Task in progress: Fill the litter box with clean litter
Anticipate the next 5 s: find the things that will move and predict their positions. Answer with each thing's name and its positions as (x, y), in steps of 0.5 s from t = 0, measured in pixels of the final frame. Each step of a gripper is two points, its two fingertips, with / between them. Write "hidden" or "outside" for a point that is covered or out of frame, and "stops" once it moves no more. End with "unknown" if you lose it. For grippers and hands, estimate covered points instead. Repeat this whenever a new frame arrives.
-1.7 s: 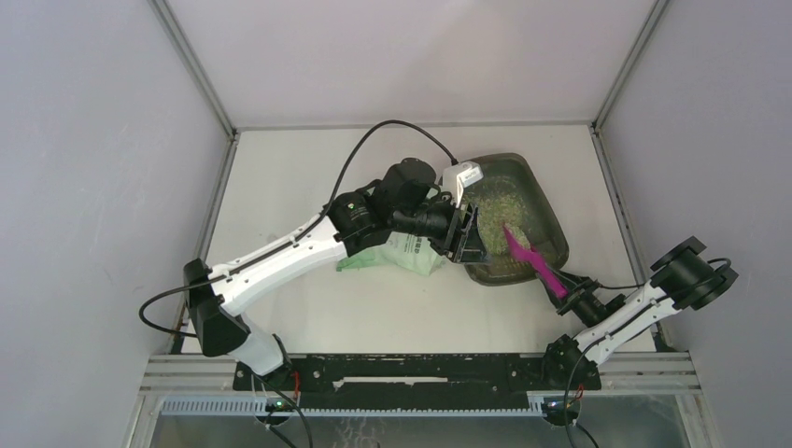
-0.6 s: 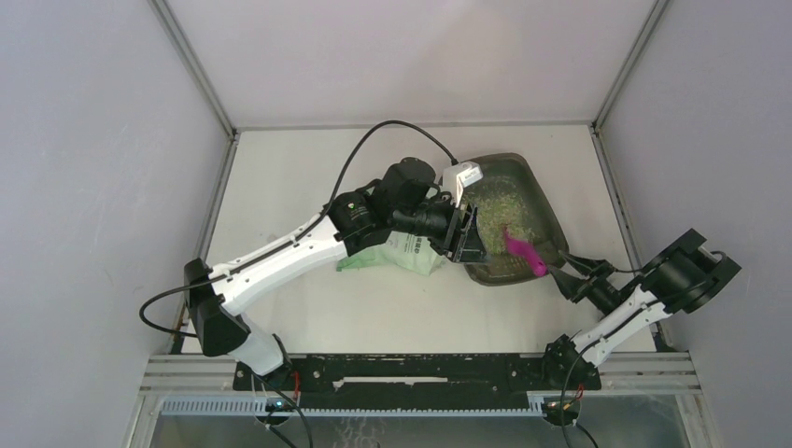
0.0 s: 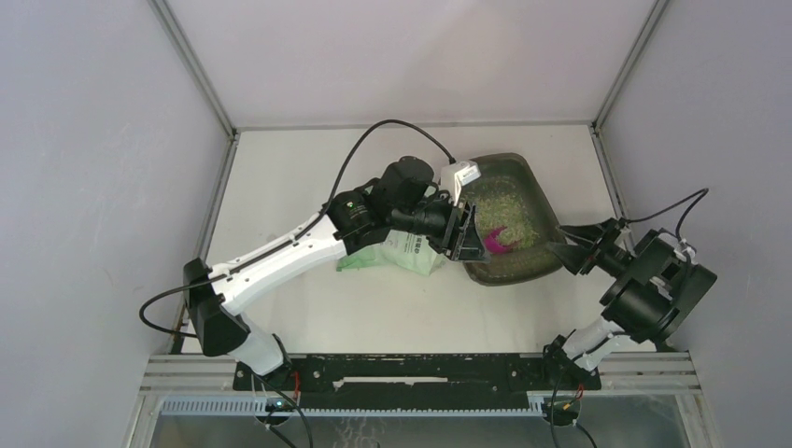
robot's left gripper: (475, 248)/(489, 257) (461, 256)/(475, 266) (449, 264)/(463, 275) (443, 266)/(456, 277) (435, 268)/(448, 279) (421, 270)/(434, 283) (420, 272)/(435, 283) (372, 226)/(397, 228) (365, 222)/(389, 222) (364, 226)/(387, 225) (362, 234)/(383, 234)
robot's right gripper: (558, 226)/(548, 242) (562, 204)/(557, 219) (580, 180)/(579, 193) (583, 174)/(589, 184) (575, 153)/(592, 165) (577, 132)/(600, 148) (477, 220)/(506, 233) (462, 228)/(486, 233) (457, 242)/(488, 241) (455, 238)/(487, 246) (451, 243)/(479, 258)

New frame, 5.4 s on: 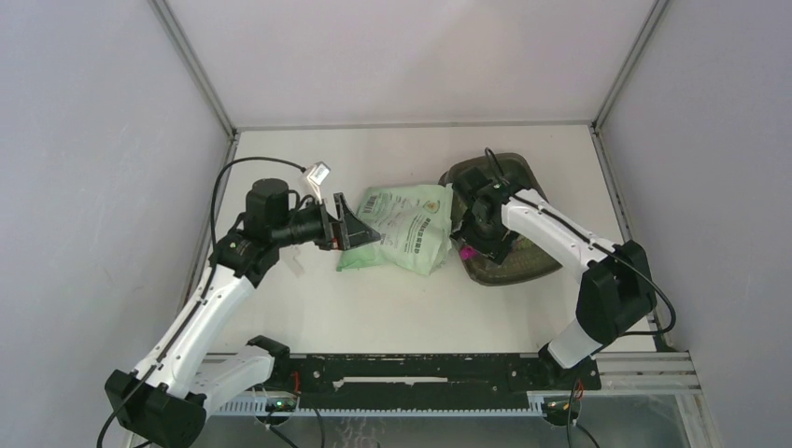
magenta plastic scoop: (488, 245) (490, 247) (490, 239) (494, 205) (475, 213) (476, 215) (475, 241) (472, 271) (469, 275) (474, 257) (483, 231)
dark grey litter box: (506, 219) (506, 219) (506, 219) (506, 219) (506, 219) (506, 219) (506, 219) (508, 216) (512, 209) (528, 202) (547, 196)
robot's right gripper: (462, 249)/(489, 266) (475, 251)/(485, 258) (482, 247)/(482, 247) (496, 218)/(496, 218) (482, 217)/(482, 217) (492, 201)/(492, 201) (495, 259)/(495, 259) (491, 333)/(491, 333) (480, 310)/(480, 310) (474, 267)/(474, 267) (490, 239)/(495, 239)

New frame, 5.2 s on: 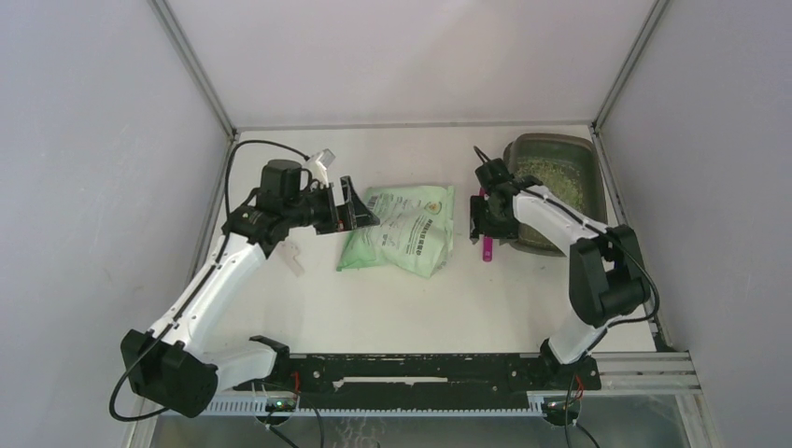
light green litter bag: (401, 229) (401, 229) (398, 227) (400, 217) (406, 202) (413, 199) (421, 205) (413, 207) (412, 206) (408, 215) (402, 221)
robot's left gripper: (353, 224)/(378, 220) (340, 223)/(365, 220) (338, 246)/(359, 240) (336, 246)/(358, 241) (337, 261)/(366, 267) (345, 248)/(381, 262) (366, 250)/(403, 270) (377, 248)/(415, 267) (393, 244)/(404, 249) (394, 240)/(394, 240) (389, 224)/(389, 224)
robot's right gripper: (477, 241)/(500, 242) (462, 199)/(488, 208) (434, 197)/(445, 203) (418, 150)/(418, 150) (420, 127)/(420, 127) (418, 148)/(418, 148) (420, 148)/(420, 148) (418, 150)/(418, 150) (419, 151)/(419, 151) (421, 153)/(421, 153) (422, 167)/(422, 167)

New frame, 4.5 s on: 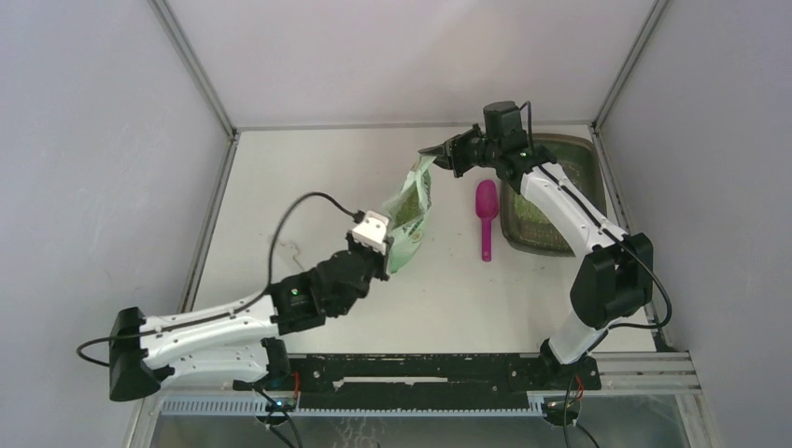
light green litter bag: (407, 217) (402, 221) (385, 220) (406, 219) (428, 223) (433, 226) (434, 227) (436, 228) (433, 227) (434, 231) (437, 237)
robot's left gripper: (392, 236)/(392, 236) (389, 225)/(389, 225) (335, 204)/(335, 204) (335, 211)/(335, 211) (364, 212)/(364, 212) (400, 219)/(400, 219) (441, 238)/(441, 238) (448, 242)/(448, 242) (442, 248)/(442, 248) (428, 218)/(428, 218) (433, 240)/(433, 240)
robot's right gripper: (421, 154)/(421, 154) (421, 166)/(421, 166) (385, 154)/(385, 154) (430, 146)/(434, 168) (464, 179)/(482, 195) (479, 220)/(499, 237) (477, 240)/(494, 258) (473, 251)/(490, 269) (453, 236)/(470, 250) (468, 239)/(468, 239) (467, 267)/(467, 267)

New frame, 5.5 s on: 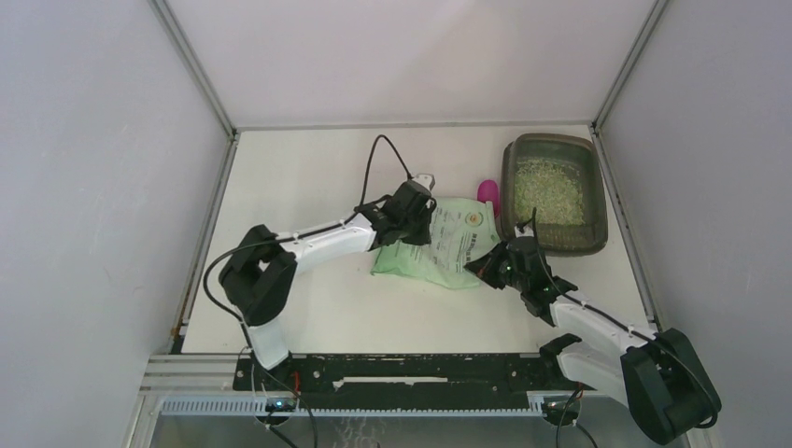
light green litter bag: (438, 241) (443, 242) (445, 243) (443, 249) (437, 252) (436, 253) (438, 255) (420, 254) (405, 253) (419, 257) (418, 259)
robot's left gripper: (429, 237)/(429, 237) (418, 263)/(418, 263) (418, 279)/(418, 279) (411, 290)/(411, 290) (454, 233)/(454, 233) (452, 256)/(452, 256) (427, 290)/(427, 290) (414, 295)/(414, 295) (387, 299)/(387, 299) (391, 297)/(396, 298) (409, 312)/(418, 316)
robot's right gripper: (466, 267)/(466, 267) (469, 277)/(469, 277) (471, 278)/(471, 278) (470, 283)/(470, 283) (467, 284)/(467, 284) (467, 286)/(467, 286) (464, 290)/(464, 290) (444, 280)/(444, 280) (398, 282)/(419, 283) (432, 266)/(459, 271) (466, 276)/(491, 292)

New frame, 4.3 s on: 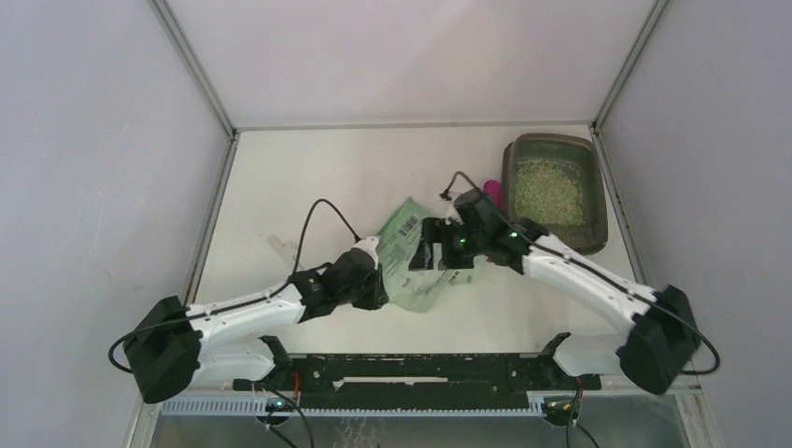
light green litter bag: (420, 256) (419, 258) (418, 260) (418, 260) (418, 260) (418, 260) (416, 261) (411, 260) (407, 255) (403, 257) (405, 264)
robot's left gripper: (384, 298)/(387, 298) (408, 304)/(416, 307) (401, 314)/(429, 330) (405, 318)/(432, 341) (401, 314)/(427, 337) (408, 307)/(435, 333) (426, 310)/(437, 321) (421, 318)/(431, 326) (403, 307)/(431, 327) (425, 299)/(453, 326) (435, 304)/(444, 312)
robot's right gripper: (412, 266)/(439, 267) (457, 279)/(483, 292) (467, 268)/(490, 285) (464, 261)/(474, 271) (471, 264)/(471, 264) (468, 261)/(468, 261) (469, 262)/(469, 262) (463, 256)/(463, 256) (460, 249)/(460, 249) (455, 261)/(455, 261) (458, 260)/(458, 260)

